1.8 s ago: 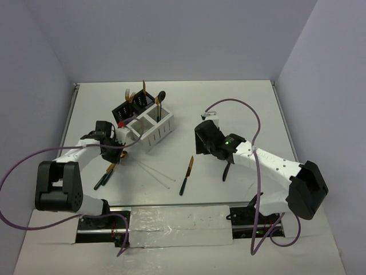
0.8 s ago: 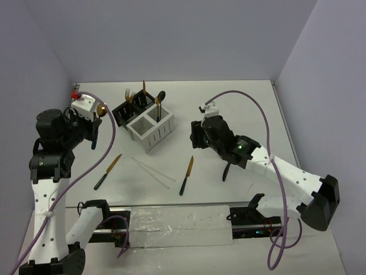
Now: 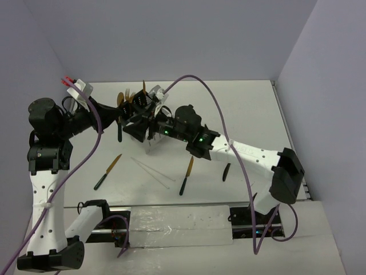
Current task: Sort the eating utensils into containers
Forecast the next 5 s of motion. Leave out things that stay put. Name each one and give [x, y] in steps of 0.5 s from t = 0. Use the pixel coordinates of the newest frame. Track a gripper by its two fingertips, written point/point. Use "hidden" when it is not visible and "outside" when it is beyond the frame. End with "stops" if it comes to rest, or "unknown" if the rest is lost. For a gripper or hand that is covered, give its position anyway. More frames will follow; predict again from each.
gold spoon with dark handle: [120, 117] [121, 116] [137, 109] [154, 109] [160, 108] stops
gold knife with dark handle: [108, 172] [108, 172] [108, 172] [108, 172] [108, 172] [108, 171] [108, 171] [107, 169] [106, 159] [105, 146] [105, 128]
robot's left gripper: [122, 110]/[122, 110] [122, 109]/[122, 109] [96, 103]/[117, 112] [90, 142]/[109, 148] [93, 157]/[109, 164] [97, 161]/[111, 168] [103, 170]/[113, 177] [105, 174]/[105, 174] [107, 169]/[107, 169] [104, 154]/[104, 154] [105, 134]/[105, 134]
robot's right gripper: [123, 128]/[129, 120] [114, 125]/[114, 124] [135, 111]/[137, 110] [165, 100]/[166, 100] [164, 108]/[165, 108] [158, 111]/[165, 111] [165, 105]/[173, 105] [176, 113]/[184, 112] [180, 114]/[189, 113] [180, 114]/[189, 113] [146, 114]/[158, 109]

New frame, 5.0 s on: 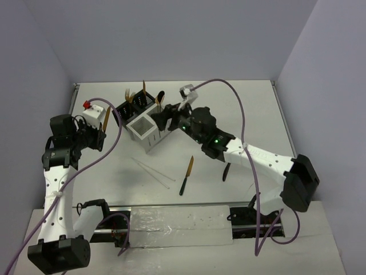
gold knife with dark handle: [105, 128] [105, 129] [106, 127] [129, 102] hidden hidden [145, 93] stops
robot's left gripper: [105, 134]/[105, 134] [106, 135]/[106, 135] [107, 134]/[107, 134] [95, 129]/[114, 135] [90, 132]/[110, 136] [90, 133]/[110, 136] [89, 133]/[109, 136] [88, 132]/[108, 135] [79, 145]/[100, 145] [77, 142]/[98, 143] [76, 142]/[97, 142]
robot's right gripper: [151, 115]/[163, 110] [106, 126]/[115, 122] [101, 123]/[101, 123] [119, 101]/[119, 101] [139, 68]/[139, 68] [142, 82]/[142, 82] [142, 89]/[144, 89] [166, 106]/[176, 105] [177, 170]/[188, 168] [183, 180]/[191, 179] [194, 178]/[194, 178]

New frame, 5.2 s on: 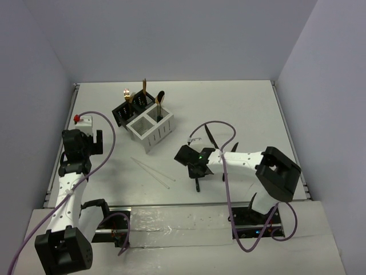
gold knife with dark handle: [196, 171] [161, 82] [139, 85] [139, 88] [140, 95] stops
robot's right gripper: [196, 173]/[196, 173] [159, 87]/[159, 87] [138, 87]/[139, 87] [139, 91]/[139, 91] [139, 95]/[149, 91] [193, 115]/[212, 111] [215, 151]/[226, 148] [214, 149]/[223, 147] [213, 146]/[221, 145] [216, 145]/[217, 145] [216, 145]/[217, 144]

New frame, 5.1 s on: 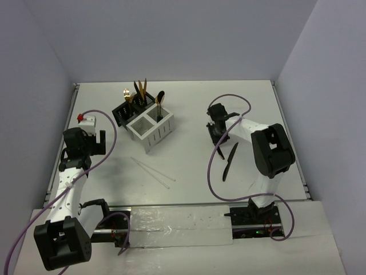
black knife: [216, 142] [216, 141] [215, 137] [192, 113] [165, 85] [143, 74] [139, 85] [146, 91] stops
robot's right gripper: [216, 145]/[217, 144] [216, 144]/[217, 143] [215, 142]/[216, 141] [215, 136]/[216, 136] [176, 87]/[177, 86] [140, 83]/[141, 82] [139, 95]/[141, 94] [143, 92]/[155, 88] [221, 147]/[232, 148] [224, 166]/[234, 168] [226, 163]/[233, 164]

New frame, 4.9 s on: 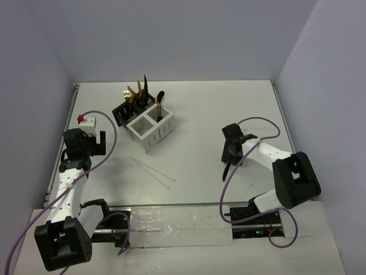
black knife: [230, 162] [228, 161] [224, 159] [225, 147] [205, 108] [169, 73] [139, 80] [143, 87] stops
robot's right gripper: [225, 162]/[233, 164] [228, 163]/[228, 163] [225, 159]/[225, 159] [226, 151]/[226, 151] [214, 115]/[214, 115] [156, 69]/[156, 69] [141, 87]/[141, 87] [136, 96]/[146, 91] [142, 111]/[153, 105] [159, 170]/[162, 167] [160, 176]/[163, 172]

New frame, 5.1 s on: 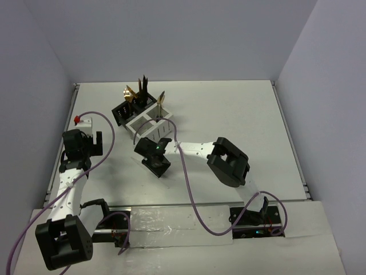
white chopstick: [154, 170] [156, 168] [173, 169] hidden [143, 111] [135, 107] [134, 115] [128, 124] stops
robot's right gripper: [160, 175]/[163, 171] [159, 170]/[159, 170] [180, 171]/[180, 171] [187, 166]/[187, 166] [149, 117]/[149, 117] [139, 108]/[139, 108] [137, 124]/[144, 119] [131, 151]/[146, 137] [150, 183]/[160, 171] [150, 177]/[150, 177] [154, 168]/[154, 168]

